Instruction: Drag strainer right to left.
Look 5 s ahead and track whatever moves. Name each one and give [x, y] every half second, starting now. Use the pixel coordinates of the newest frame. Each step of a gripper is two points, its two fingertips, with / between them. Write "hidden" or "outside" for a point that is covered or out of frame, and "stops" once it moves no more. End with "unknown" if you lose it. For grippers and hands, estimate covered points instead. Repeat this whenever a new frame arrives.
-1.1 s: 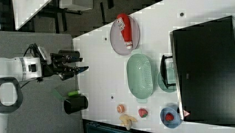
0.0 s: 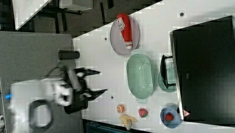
green oval strainer: [140, 76] [140, 76] [140, 76] [136, 76] [128, 77] [121, 77] [113, 77] [107, 78] [102, 78] [98, 79] [96, 80]
robot gripper: [101, 72]/[108, 89] [116, 73]/[121, 89] [132, 74]/[135, 89] [134, 74]/[136, 88] [126, 74]/[128, 88] [118, 74]/[121, 87] [112, 74]/[115, 86] [106, 74]/[107, 86] [99, 74]/[100, 86] [97, 76]/[98, 88] [91, 74]/[94, 87]

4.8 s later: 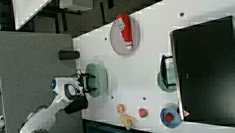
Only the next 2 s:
robot gripper: [96, 77]/[97, 89] [84, 71]/[89, 84] [72, 64]/[81, 80] [80, 64]/[91, 83] [98, 67]/[109, 90]

